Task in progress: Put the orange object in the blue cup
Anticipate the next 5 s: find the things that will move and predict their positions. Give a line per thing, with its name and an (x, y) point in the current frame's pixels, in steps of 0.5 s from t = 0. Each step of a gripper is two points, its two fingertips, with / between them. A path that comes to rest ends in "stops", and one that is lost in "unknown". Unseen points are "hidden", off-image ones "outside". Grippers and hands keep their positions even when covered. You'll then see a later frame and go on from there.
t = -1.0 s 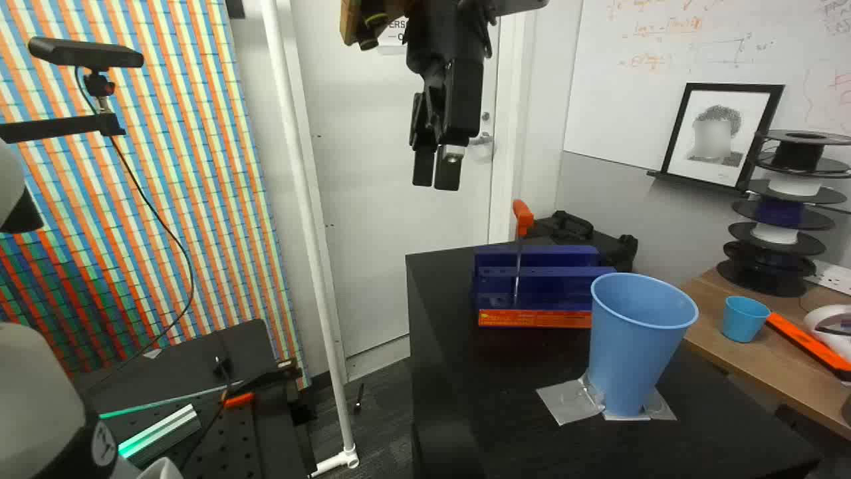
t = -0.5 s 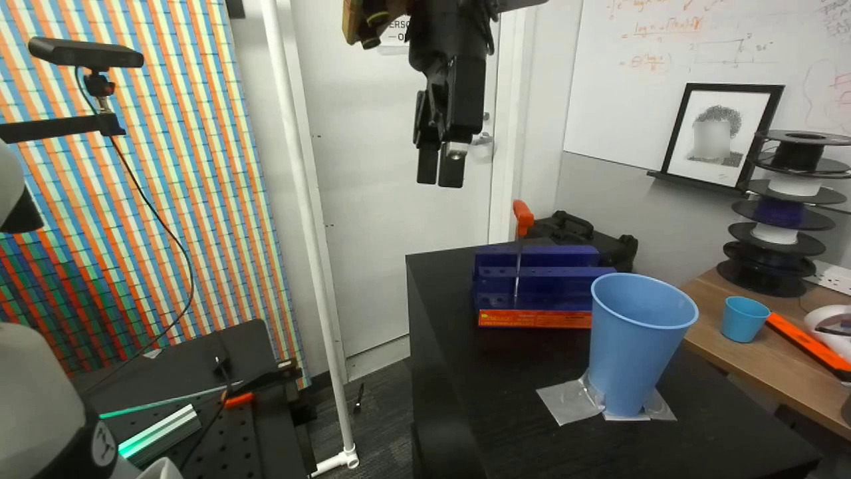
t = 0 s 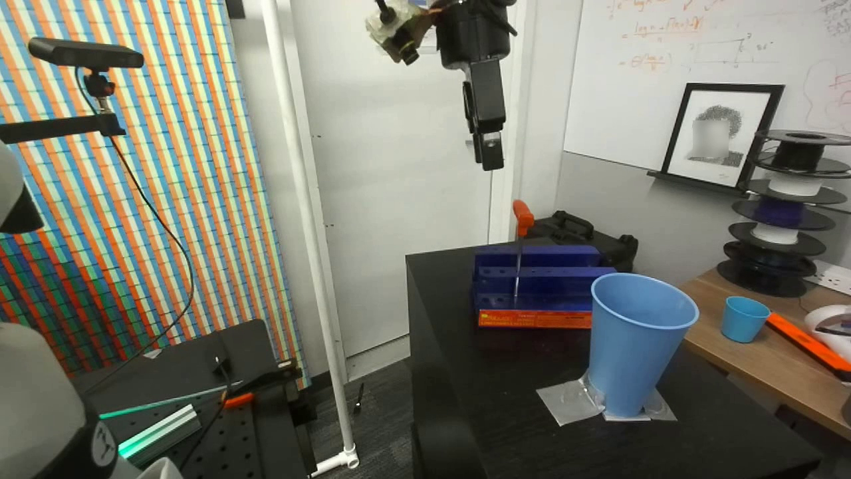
orange T-handle hex key: (521, 229) (521, 229) (521, 229) (521, 229) (521, 229) (521, 229) (521, 229) (522, 229) (519, 228) (518, 222) (514, 201)
gripper: (495, 169)/(485, 163) (539, 176)/(540, 155) (536, 189)/(552, 164) (499, 190)/(519, 166) (482, 210)/(505, 185) (486, 214)/(513, 186) (497, 215)/(528, 185) (514, 223)/(536, 199) (524, 224)/(531, 217) (526, 219)/(532, 212) (525, 196)/(529, 189)

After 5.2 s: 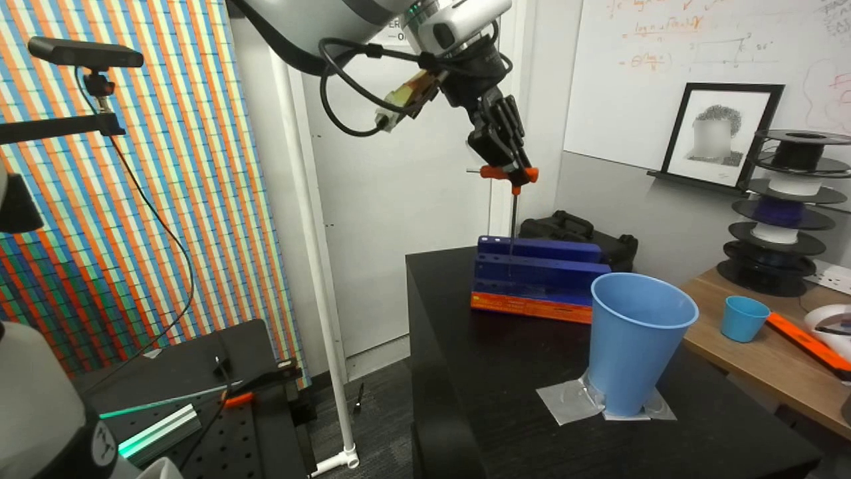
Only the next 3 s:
orange T-handle hex key: (512, 190) (538, 176) (564, 161) (614, 144) (660, 148) (599, 231) (584, 277)
gripper: (522, 183)/(525, 176) (512, 142)/(514, 134) (539, 124)/(541, 116) (641, 136)/(641, 128) (706, 121)/(701, 114) (660, 183)/(655, 172) (635, 148)/(612, 124)

